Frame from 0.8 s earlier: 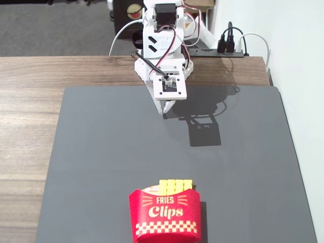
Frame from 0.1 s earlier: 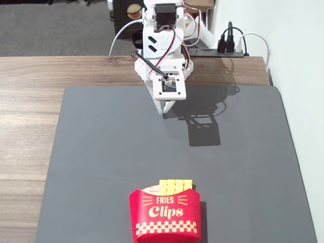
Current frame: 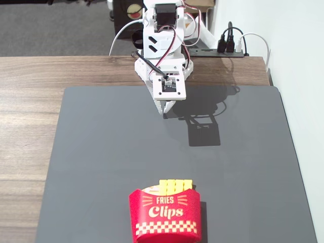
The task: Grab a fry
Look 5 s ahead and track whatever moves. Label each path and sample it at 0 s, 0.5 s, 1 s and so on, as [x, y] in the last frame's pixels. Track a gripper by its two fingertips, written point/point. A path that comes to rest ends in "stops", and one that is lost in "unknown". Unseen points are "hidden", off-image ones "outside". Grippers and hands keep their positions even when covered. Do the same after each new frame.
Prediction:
yellow fry clip: [188, 204] [188, 204] [188, 204] [188, 204] [188, 204] [186, 204] [185, 204] [184, 204] [184, 204] [183, 198] [181, 183]
gripper: [162, 112]/[162, 112] [162, 103]/[162, 103] [170, 104]/[170, 104] [174, 129]/[191, 129] [179, 169]/[214, 169] [184, 183]/[219, 183] [187, 189]/[221, 189] [186, 190]/[220, 191] [186, 191]/[197, 191] [186, 190]/[190, 190] [181, 163]/[185, 163]

